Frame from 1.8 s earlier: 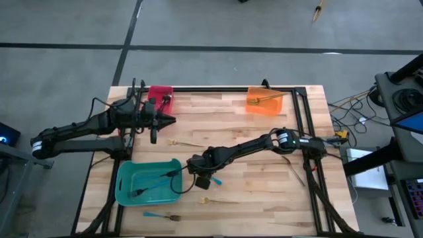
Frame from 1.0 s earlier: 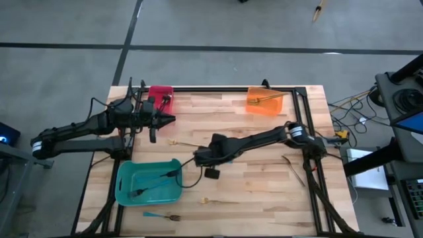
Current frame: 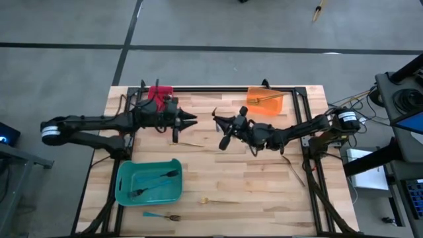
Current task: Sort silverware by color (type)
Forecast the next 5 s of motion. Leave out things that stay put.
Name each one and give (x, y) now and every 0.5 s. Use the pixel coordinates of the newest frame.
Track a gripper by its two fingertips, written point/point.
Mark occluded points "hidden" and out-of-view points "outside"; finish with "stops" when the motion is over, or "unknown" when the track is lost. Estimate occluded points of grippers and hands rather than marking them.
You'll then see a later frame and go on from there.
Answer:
teal-handled fork: (215, 120) (216, 119) (216, 118) (215, 120) (210, 129) (210, 129) (211, 128) (211, 128) (212, 126) (212, 121) (209, 119)
robot's left gripper: (197, 117)/(197, 121) (213, 116)/(214, 123) (221, 119)/(221, 123) (221, 123)/(221, 123) (211, 134)/(211, 134) (211, 133)/(211, 133) (213, 132)/(213, 132) (213, 130)/(213, 131) (213, 126)/(213, 131) (211, 110)/(214, 120) (213, 110)/(216, 118)
robot's right gripper: (214, 117)/(214, 117) (214, 115)/(214, 115) (215, 113)/(215, 112) (214, 115)/(215, 113) (216, 122)/(219, 116) (216, 122)/(217, 117) (216, 117)/(217, 116) (217, 116)/(217, 116) (217, 117)/(217, 117) (223, 108)/(223, 108) (218, 109)/(218, 109)

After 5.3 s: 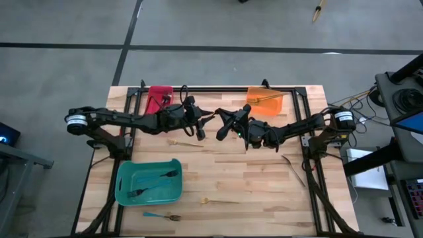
teal-handled fork: (209, 118) (198, 130) (187, 141) (176, 153) hidden (157, 177) (156, 178) (154, 180) stops
robot's left gripper: (214, 113)/(215, 116) (214, 120)/(214, 120) (203, 122)/(203, 122) (177, 153)/(177, 153) (158, 172)/(158, 172) (158, 181)/(158, 181) (158, 180)/(158, 181) (161, 181)/(161, 182) (176, 159)/(176, 159) (184, 145)/(184, 145) (188, 138)/(188, 138)
robot's right gripper: (218, 109)/(218, 109) (218, 110)/(220, 108) (225, 106)/(231, 100) (228, 108)/(233, 102) (226, 110)/(232, 104) (227, 111)/(232, 104) (227, 111)/(232, 105) (226, 112)/(232, 106) (231, 113)/(235, 107) (253, 144)/(258, 140) (283, 159)/(288, 156)

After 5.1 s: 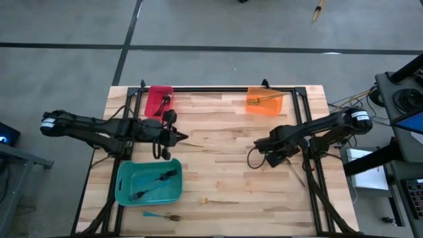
silver fork: (293, 171) (293, 171) (293, 171) (276, 169) (231, 142) (214, 126) (206, 116) (204, 115) (202, 115) (186, 111) (170, 107)
robot's left gripper: (188, 137)/(188, 137) (188, 135)/(188, 135) (188, 135)/(188, 135) (190, 134)/(190, 134) (191, 133)/(191, 133) (191, 120)/(191, 120) (202, 112)/(205, 118) (203, 109)/(207, 114) (205, 109)/(205, 109) (203, 109)/(203, 109) (184, 99)/(184, 99)
robot's right gripper: (286, 160)/(291, 156) (284, 162)/(289, 157) (284, 163)/(287, 159) (273, 158)/(273, 158) (229, 133)/(229, 133) (214, 105)/(214, 105) (209, 102)/(209, 102) (205, 102)/(205, 102) (205, 102)/(205, 102) (204, 103)/(206, 101) (214, 98)/(217, 93)

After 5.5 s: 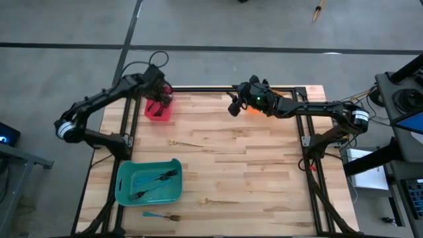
robot's left gripper: (160, 95)/(160, 95) (159, 96)/(159, 96) (160, 100)/(160, 100) (158, 103)/(158, 103) (158, 98)/(158, 98) (159, 97)/(159, 97) (158, 101)/(158, 101) (158, 100)/(159, 100) (166, 98)/(167, 98) (182, 116)/(183, 117) (180, 123)/(181, 124)
robot's right gripper: (227, 92)/(231, 86) (232, 91)/(236, 85) (232, 90)/(236, 85) (232, 90)/(236, 85) (232, 91)/(236, 85) (232, 91)/(236, 86) (232, 91)/(236, 86) (232, 91)/(236, 86) (232, 91)/(236, 86) (214, 115)/(217, 109) (196, 132)/(197, 126)

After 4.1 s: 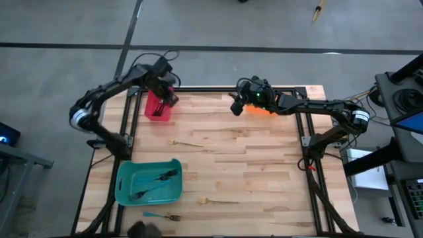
gold fork: (186, 143) (186, 143) (186, 143) (186, 143) (186, 143) (186, 143) hidden (233, 130) hidden (266, 96) (266, 100)
robot's left gripper: (170, 98)/(171, 99) (183, 121)/(183, 122) (180, 122)/(180, 124) (178, 121)/(178, 122) (179, 119)/(179, 121) (181, 118)/(181, 120) stops
robot's right gripper: (230, 93)/(234, 88) (211, 119)/(213, 113) (193, 134)/(194, 128) (187, 142)/(188, 136) (188, 147)/(189, 141) (189, 145)/(189, 144) (196, 145)/(196, 145) (216, 134)/(216, 134) (242, 112)/(242, 111) (264, 95)/(264, 94) (270, 99)/(270, 99)

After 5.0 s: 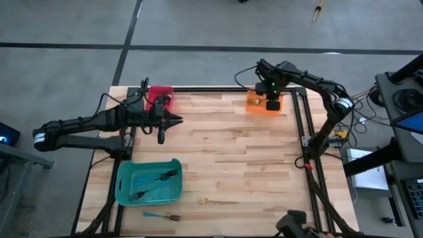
gold fork: (218, 201) (218, 201) (218, 201) (218, 201) (218, 201) (218, 201) (218, 201) (218, 201) (217, 199) (215, 197) (220, 181)
robot's left gripper: (183, 119)/(183, 121) (183, 119)/(183, 121) (183, 119)/(183, 121) (183, 120)/(183, 121) (192, 140)/(191, 142) (193, 179)/(193, 181) (188, 191)/(188, 193) (188, 191)/(188, 193) (189, 191)/(188, 193) (189, 189)/(189, 191) (191, 187)/(190, 189)
robot's right gripper: (270, 99)/(270, 99) (270, 100)/(270, 99) (270, 100)/(271, 97) (264, 102)/(265, 101) (239, 124)/(239, 123) (231, 170)/(231, 170) (217, 196)/(217, 196) (213, 204)/(213, 197) (212, 199)/(213, 193) (209, 195)/(209, 195) (213, 180)/(213, 179)

